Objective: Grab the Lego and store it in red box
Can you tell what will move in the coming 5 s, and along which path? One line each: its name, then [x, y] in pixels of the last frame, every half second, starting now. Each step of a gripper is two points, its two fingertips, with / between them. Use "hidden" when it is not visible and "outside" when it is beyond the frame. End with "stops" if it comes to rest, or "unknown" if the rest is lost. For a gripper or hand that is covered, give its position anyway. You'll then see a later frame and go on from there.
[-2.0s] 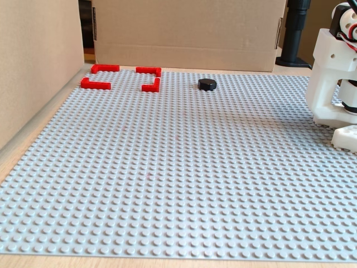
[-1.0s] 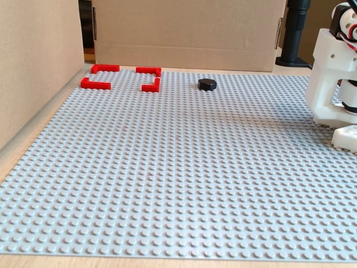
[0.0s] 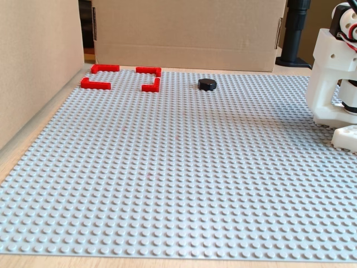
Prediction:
white robot gripper: outside outside [193, 27]/[198, 25] [196, 54]/[201, 52] [199, 76]/[206, 73] [200, 79]/[210, 75] [201, 74]/[212, 70] [197, 81]/[208, 76] [196, 85]/[208, 80] [198, 88]/[210, 83] [200, 91]/[210, 85]

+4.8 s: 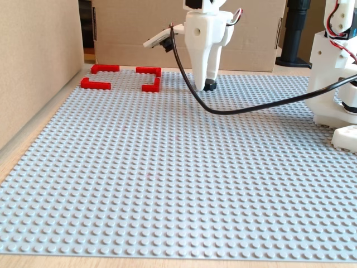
black octagonal Lego piece: [207, 84] [207, 86] [178, 42] [137, 50] [130, 61] [141, 70] [146, 73] stops
white robot gripper: [200, 90]/[211, 85] [201, 91]/[210, 86] [171, 46]/[180, 41] [128, 53]/[137, 49] [117, 57]/[127, 54] [121, 40]/[132, 38] [127, 18]/[135, 16] outside outside outside outside

